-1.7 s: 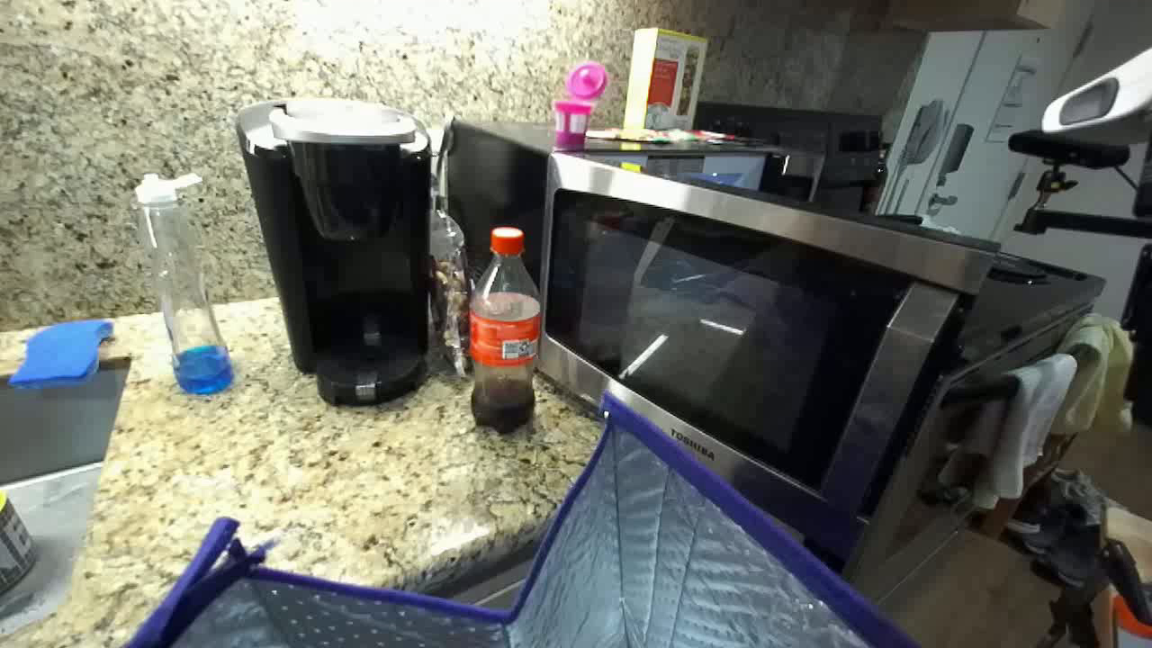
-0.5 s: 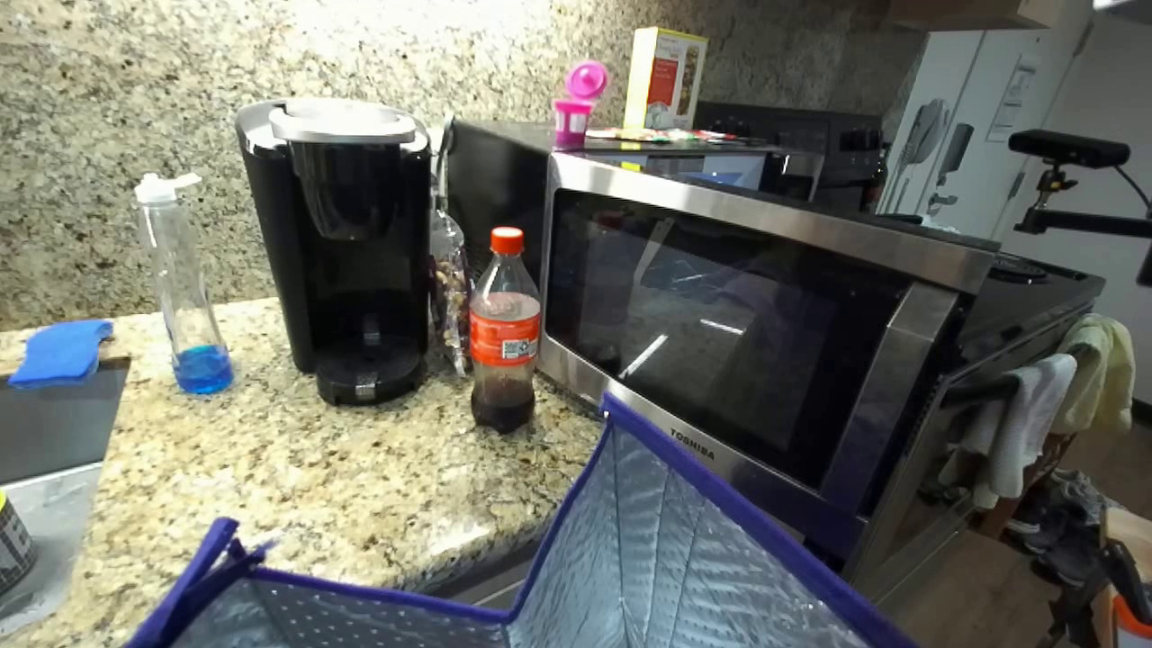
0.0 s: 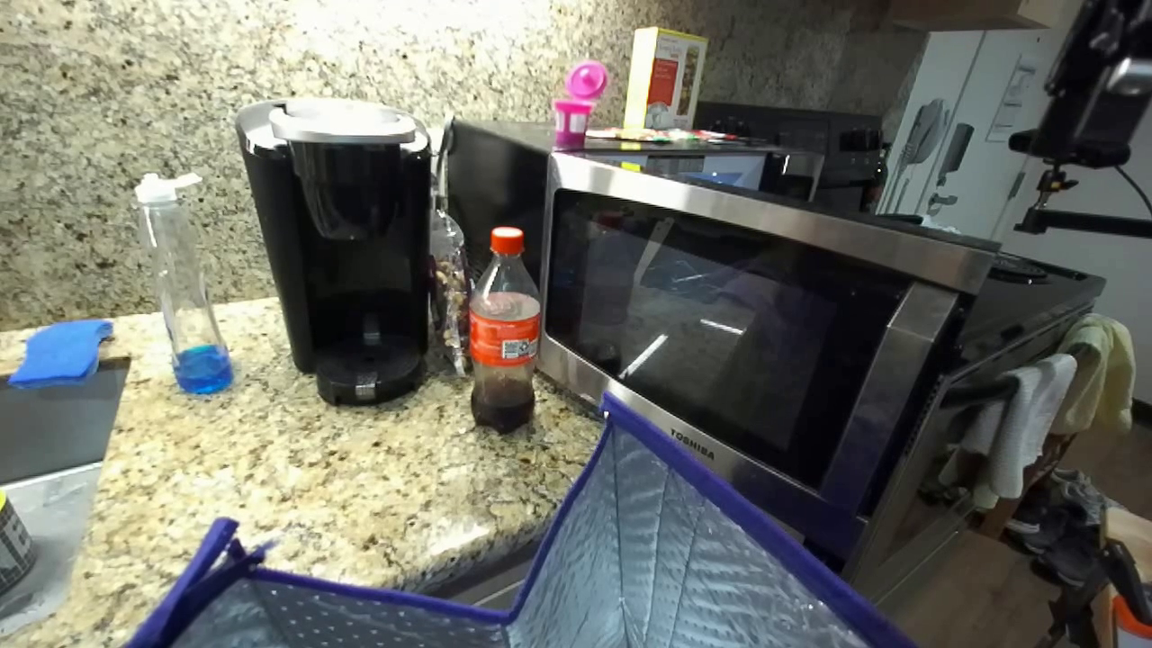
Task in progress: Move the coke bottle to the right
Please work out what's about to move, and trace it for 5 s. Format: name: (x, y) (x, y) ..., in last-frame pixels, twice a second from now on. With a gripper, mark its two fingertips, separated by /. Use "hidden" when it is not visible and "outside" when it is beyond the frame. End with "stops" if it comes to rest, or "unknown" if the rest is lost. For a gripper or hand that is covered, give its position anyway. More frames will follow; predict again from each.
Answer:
gripper: (1050, 158)/(1092, 149) (896, 161)/(913, 165) (781, 176)/(808, 221) (761, 175)/(791, 223) (714, 97)/(763, 147) (572, 99)/(639, 142) (511, 132)/(568, 173) (473, 189)/(526, 226) (493, 214)/(542, 246) (488, 227)/(534, 258) (502, 248)/(526, 264)

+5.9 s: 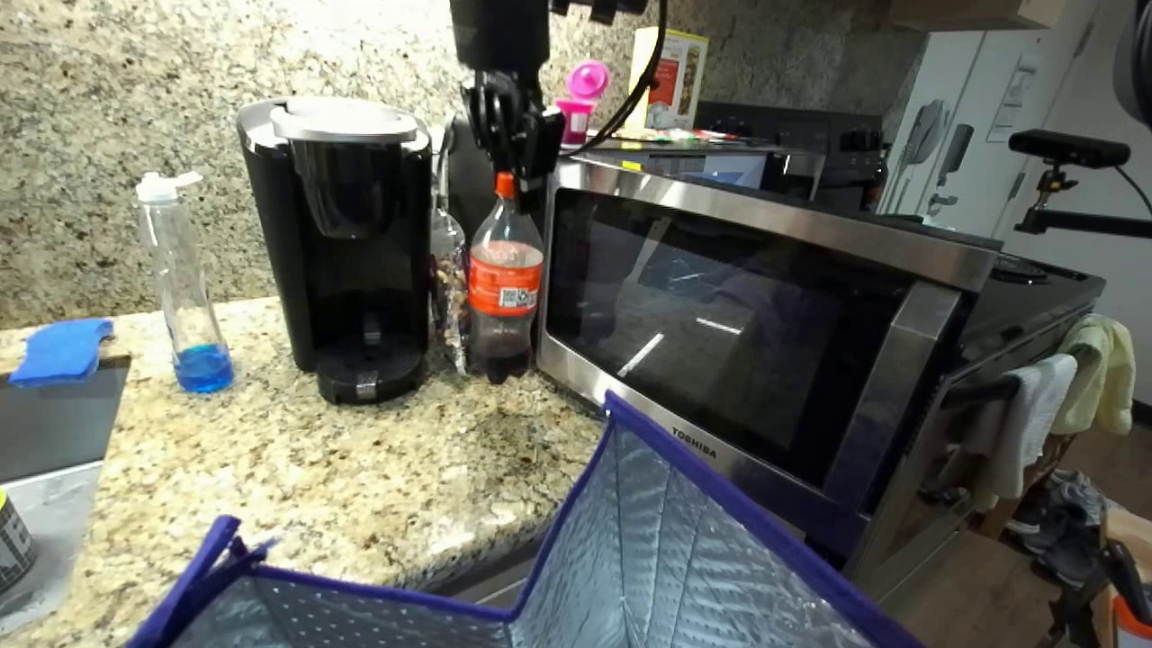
coke bottle with red cap and label: (504, 284) (574, 183) (644, 81) (723, 4) (790, 48) (789, 169) (790, 268) hidden (891, 321) (892, 306) (876, 266)
gripper: (510, 197)/(527, 210) (545, 57)/(562, 70) outside outside outside (825, 77)/(816, 71) (839, 255)/(829, 257) (895, 290)/(882, 294) (936, 246)/(922, 252) (934, 233)/(920, 240) (925, 179)/(911, 187)

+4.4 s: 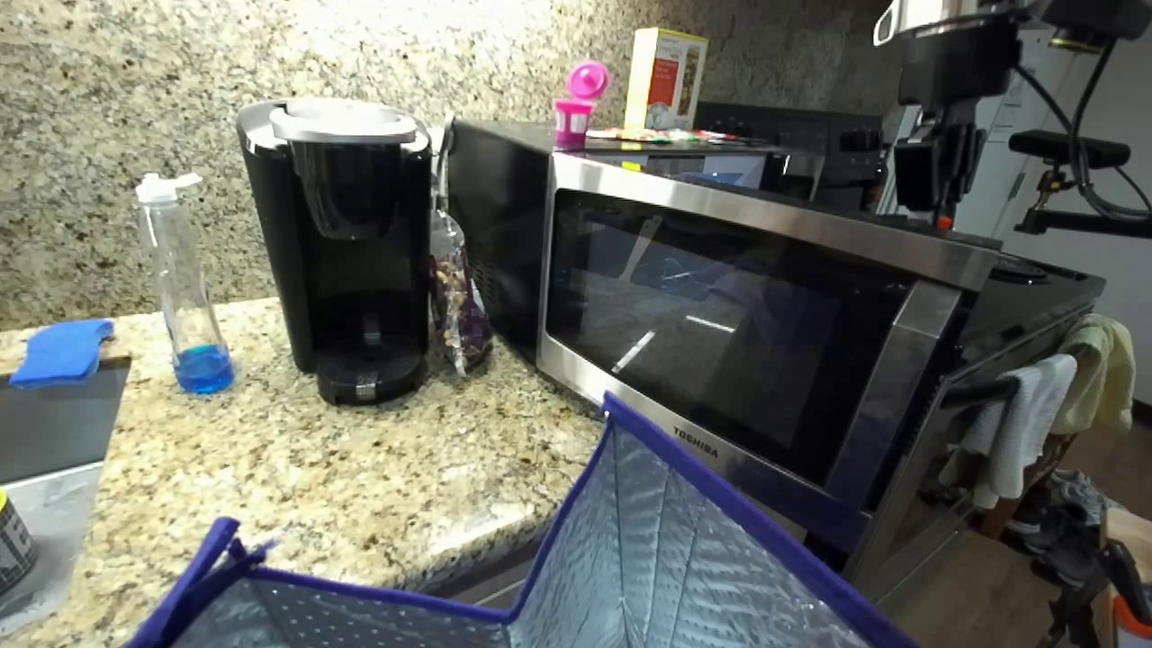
coke bottle with red cap and label: (893, 319) (884, 267) (847, 262) (824, 266) hidden hidden hidden hidden hidden hidden hidden
gripper: (935, 244)/(921, 251) (932, 183)/(917, 190) (885, 195)/(873, 202) (847, 209)/(837, 215) (837, 226)/(828, 232) (838, 228)/(828, 234) (843, 215)/(822, 226) (889, 158)/(861, 168) (940, 95)/(911, 93) (945, 115)/(877, 98) (992, 117)/(902, 116)

